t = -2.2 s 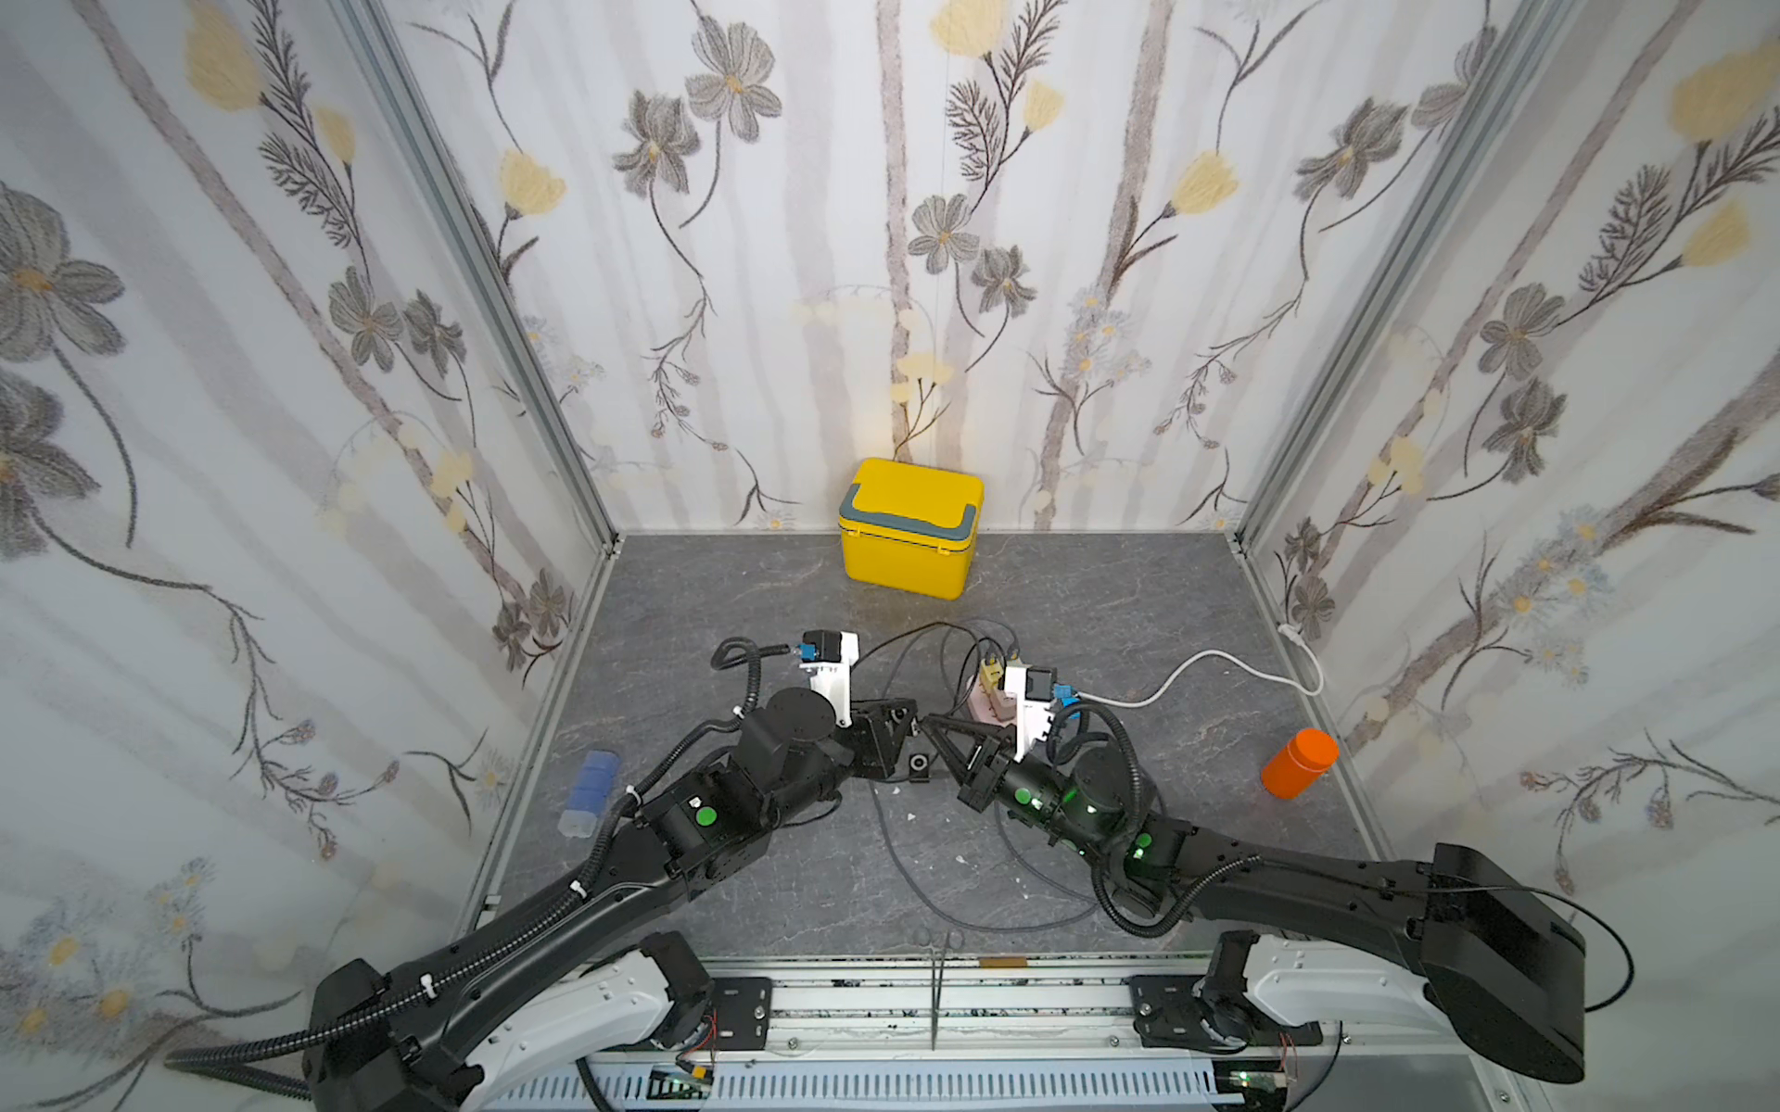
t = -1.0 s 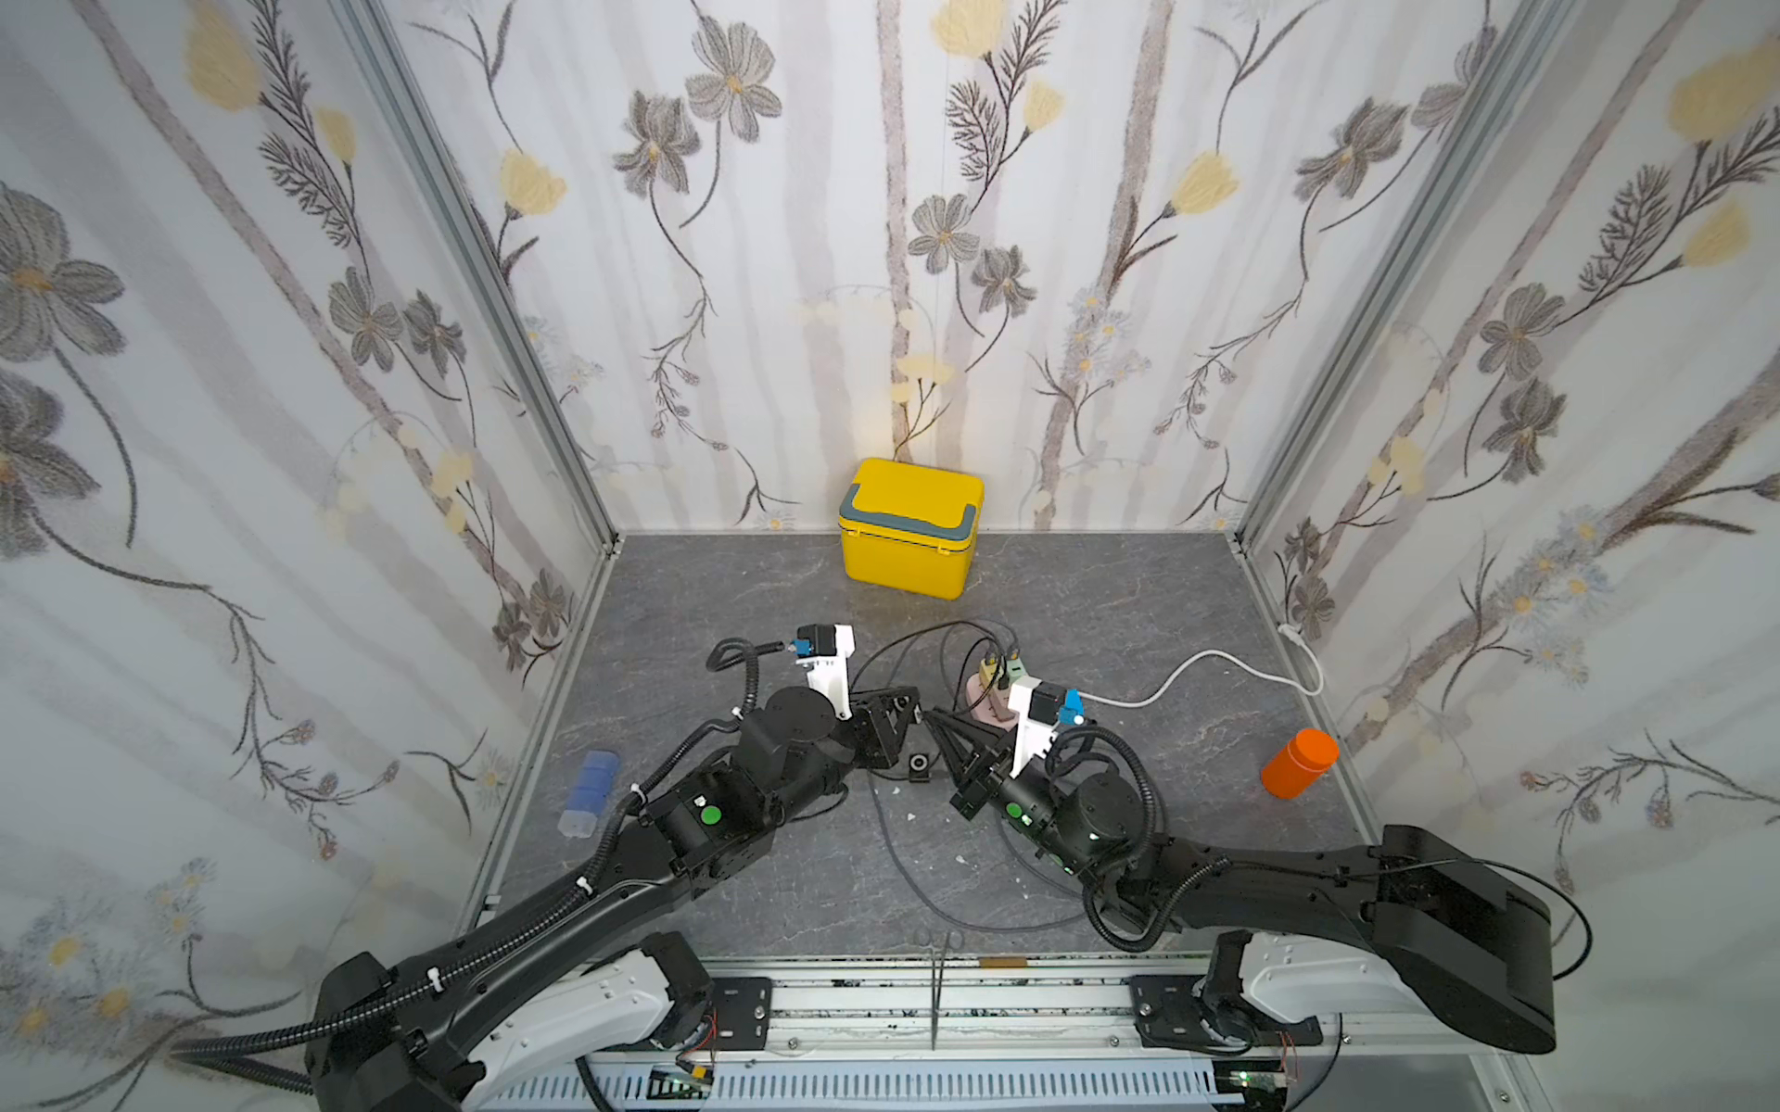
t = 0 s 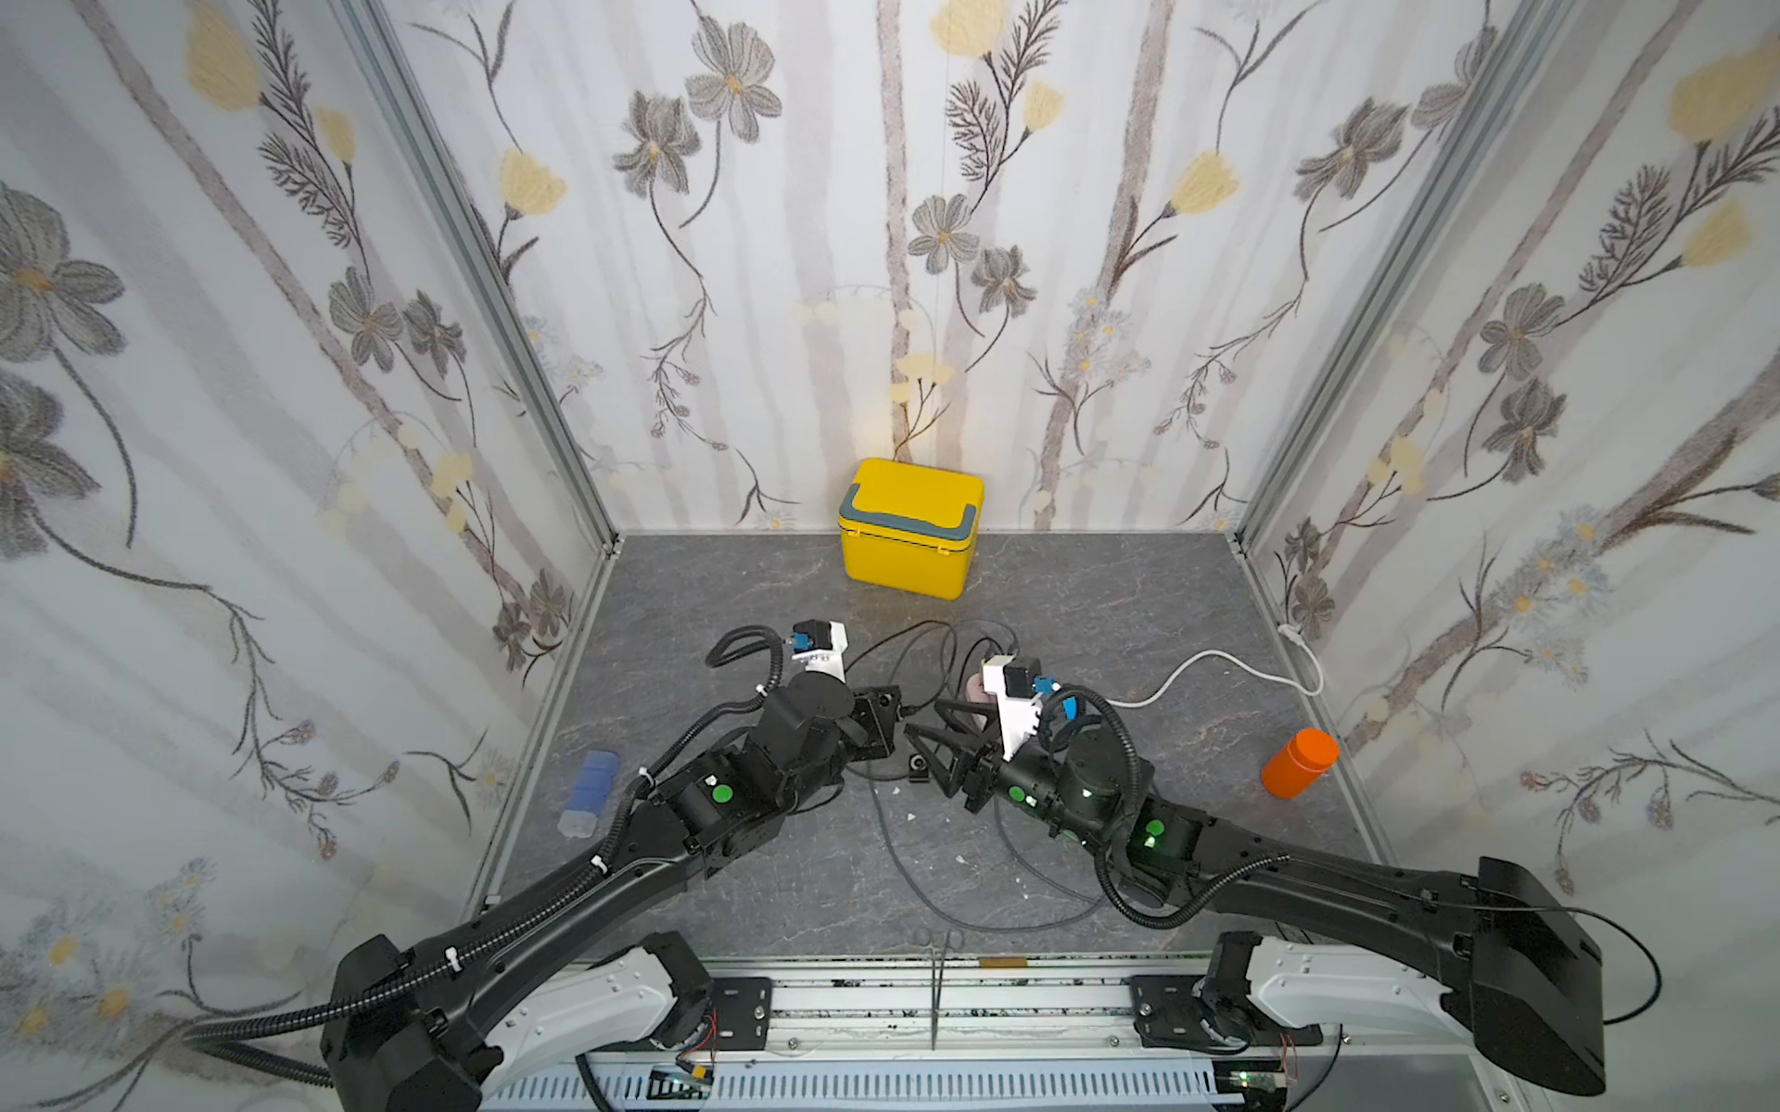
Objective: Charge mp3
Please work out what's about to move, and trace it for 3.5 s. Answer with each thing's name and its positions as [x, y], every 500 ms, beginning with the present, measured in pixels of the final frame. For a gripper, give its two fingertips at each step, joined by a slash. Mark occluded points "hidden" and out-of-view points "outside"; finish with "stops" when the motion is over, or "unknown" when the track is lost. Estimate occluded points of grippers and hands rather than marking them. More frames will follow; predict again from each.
small black mp3 player: [887, 703] hidden hidden [790, 739] stops
black charging cable: [896, 687] [862, 717] stops
robot's left gripper: [877, 694]/[895, 692] [768, 747]/[785, 739] [768, 750]/[785, 742] [762, 717]/[807, 702] [673, 664]/[741, 652] [661, 700]/[727, 685] [673, 675]/[739, 667] [679, 676]/[745, 670]
robot's right gripper: [907, 728]/[933, 706] [963, 682]/[1001, 672] [1052, 662]/[1107, 667] [1123, 665]/[1184, 677] [1170, 673]/[1234, 692] [1170, 673]/[1235, 689] [1151, 681]/[1217, 687] [1141, 673]/[1208, 673]

